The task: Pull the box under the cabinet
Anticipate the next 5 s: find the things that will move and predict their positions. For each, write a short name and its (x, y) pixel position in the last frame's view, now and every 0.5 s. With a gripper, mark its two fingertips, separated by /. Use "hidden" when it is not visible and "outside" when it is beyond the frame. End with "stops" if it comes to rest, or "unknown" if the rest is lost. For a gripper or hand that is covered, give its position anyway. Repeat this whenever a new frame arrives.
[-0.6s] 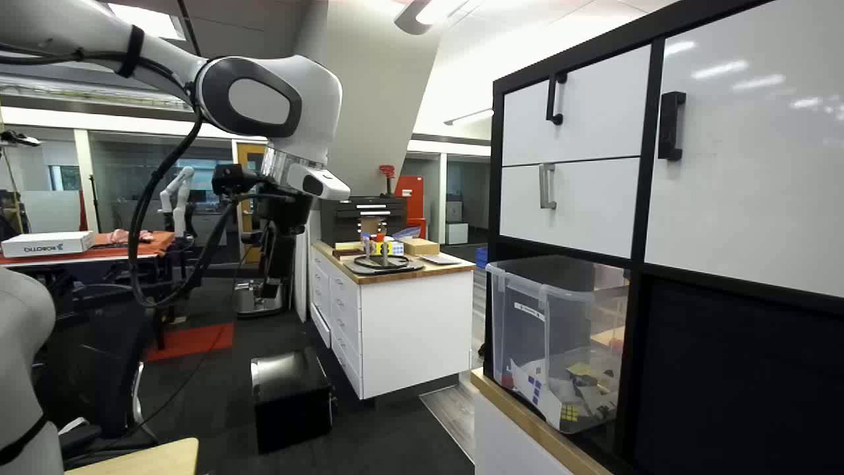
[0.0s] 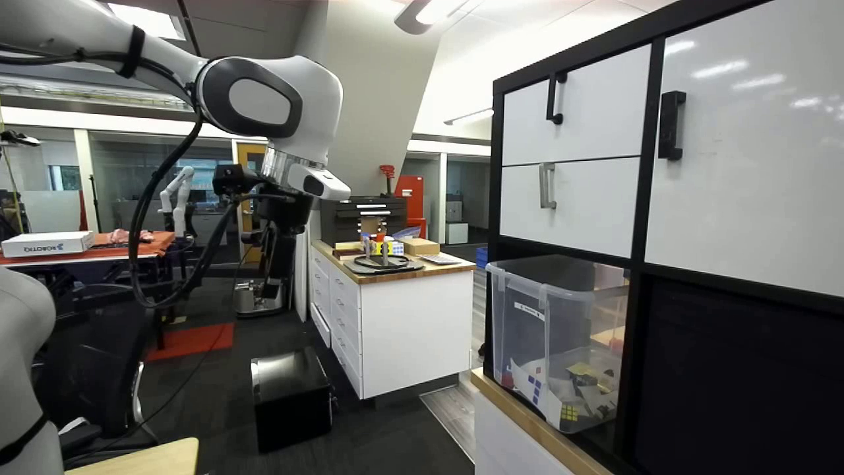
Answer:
gripper: (271, 296)/(266, 275) (293, 300)/(283, 280) (358, 308)/(334, 293) (426, 308)/(393, 297) (467, 299)/(429, 291) (467, 299)/(429, 291) (468, 312)/(430, 304) (488, 315)/(446, 314) (506, 295)/(464, 304) (516, 273)/(476, 287) (523, 271)/(486, 288)

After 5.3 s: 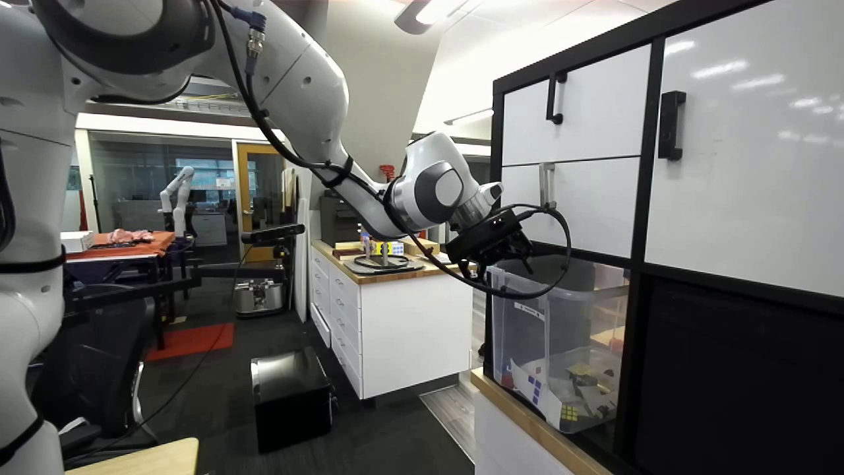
clear plastic storage box: (562, 340) (562, 340) (561, 340) (560, 340) (555, 342) (543, 348) (534, 352) stops
gripper: (529, 273)/(492, 291) (534, 275)/(498, 295) (529, 282)/(507, 295) (525, 282)/(511, 291) (514, 284)/(500, 294) (493, 289)/(478, 299) (478, 295)/(457, 307) (475, 287)/(438, 309) (468, 276)/(430, 298) (464, 267)/(424, 287) (451, 278)/(405, 284)

